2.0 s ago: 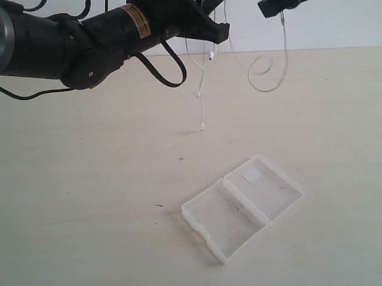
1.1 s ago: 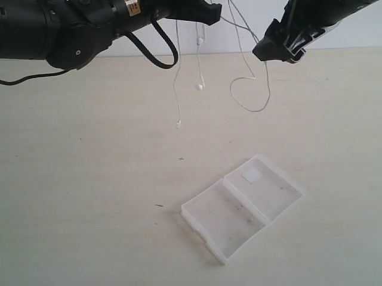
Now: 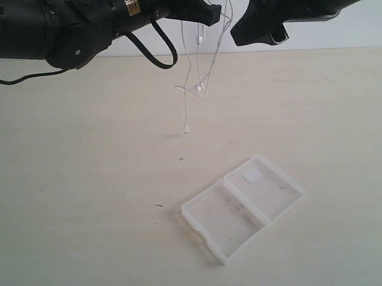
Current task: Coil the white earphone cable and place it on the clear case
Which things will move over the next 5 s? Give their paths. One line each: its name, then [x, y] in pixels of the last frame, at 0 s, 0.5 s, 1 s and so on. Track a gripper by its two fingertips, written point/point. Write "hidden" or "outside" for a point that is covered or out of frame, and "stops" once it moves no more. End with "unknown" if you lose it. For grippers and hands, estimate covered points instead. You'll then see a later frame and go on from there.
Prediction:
white earphone cable: [203, 55] [204, 54] [206, 52] [208, 52] [209, 52] [208, 52] [206, 52] [208, 53] [205, 54] [205, 58] [216, 62]
robot's right gripper: [236, 36]/[283, 8] [226, 52]/[274, 29] [222, 29]/[274, 20] [200, 70]/[242, 53] [195, 67]/[235, 48] [197, 80]/[237, 64] [190, 71]/[225, 41] [182, 62]/[215, 32] [172, 60]/[202, 29] [187, 48]/[193, 42] [205, 45]/[212, 39]

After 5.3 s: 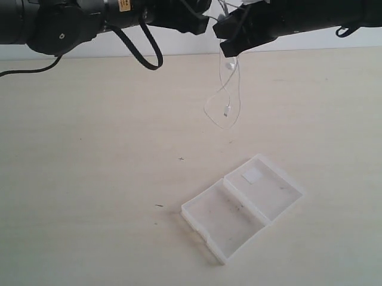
white earphone cable: [225, 64] [232, 54] [244, 50] [241, 68] [251, 97] [246, 136] [242, 165] [239, 188] [226, 167] [219, 159] [225, 164]
robot's left gripper: outside/[209, 2] outside/[179, 10] [116, 8]/[150, 27] [95, 14]/[131, 28] [97, 23]/[132, 39] [77, 13]/[113, 31] outside/[106, 17] outside/[106, 17] [70, 1]/[107, 19] [82, 6]/[118, 32] [101, 19]/[102, 20]
robot's right gripper: [217, 30]/[225, 23] [233, 14]/[241, 6] outside [250, 23]/[259, 11] [257, 78]/[267, 67] [254, 107]/[264, 97] [243, 147]/[251, 137] [235, 165]/[243, 156] [224, 136]/[233, 127] [217, 137]/[226, 128] [226, 143]/[235, 135]

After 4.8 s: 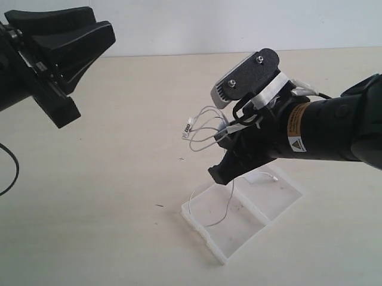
white earphone cable: [221, 161] [232, 170] [224, 162] [223, 161] [223, 161] [220, 161] [229, 168] [229, 182] [231, 191] [232, 197] [232, 197]
robot's left gripper: [92, 13]/[113, 29] [102, 22]/[103, 22] [82, 63]/[82, 64] [37, 155]/[37, 156] [57, 202]/[58, 202] stops
robot's right gripper: [219, 138]/[228, 130] [234, 142]/[243, 134] [222, 135]/[231, 127] [221, 134]/[230, 126] [228, 139]/[237, 131] [217, 134]/[227, 127] [240, 144]/[250, 138] [240, 162]/[249, 155] [253, 171]/[263, 165] [255, 182]/[264, 175] [255, 183]/[264, 176]

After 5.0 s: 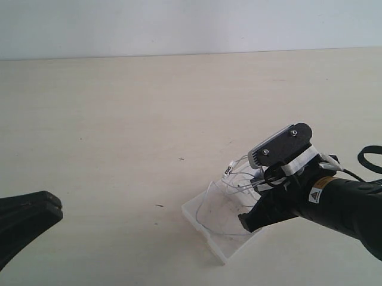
white earphone cable: [232, 197] [232, 200] [232, 204] [232, 207] stops
robot's left gripper: [58, 203]/[58, 203] [58, 203]/[58, 203] [58, 203]/[58, 203] [58, 203]/[58, 203] [58, 203]/[58, 203] [58, 203]/[58, 203] [51, 186]/[51, 186] [81, 19]/[82, 20] [167, 116]/[180, 155] [223, 146]/[234, 190] [217, 162]/[225, 205]
robot's right gripper: [255, 183]/[264, 176] [248, 188]/[271, 171] [243, 189]/[276, 167] [245, 201]/[282, 177] [241, 189]/[282, 173] [242, 200]/[283, 183] [243, 200]/[283, 182] [243, 199]/[282, 180] [243, 198]/[282, 178] stops

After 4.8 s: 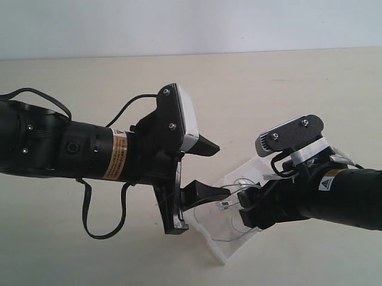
white earphone cable: [232, 207] [232, 207] [235, 202] [237, 198] [237, 198] [237, 200] [235, 205] [234, 209] stops
robot's left gripper: [215, 152]/[225, 195] [219, 168]/[227, 211] [232, 175]/[232, 177] [224, 167]/[224, 168] [219, 155]/[228, 180] [216, 152]/[231, 185] [210, 153]/[225, 185] [210, 133]/[227, 167] [199, 137]/[200, 139] outside outside
robot's right gripper: [243, 198]/[282, 177] [243, 197]/[282, 177] [243, 197]/[282, 176] [243, 193]/[280, 167] [241, 167]/[282, 142] [241, 167]/[282, 142] [236, 169]/[290, 138] [236, 174]/[290, 143] [242, 169]/[298, 135] [246, 162]/[298, 139] [276, 171]/[277, 171]

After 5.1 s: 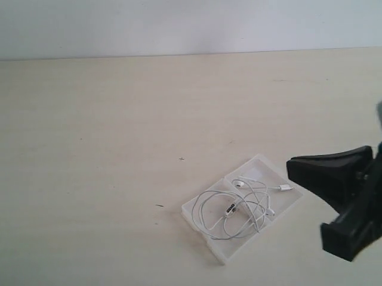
robot's right gripper: [289, 169]/[289, 169] [357, 149]/[357, 148] outside outside outside stops

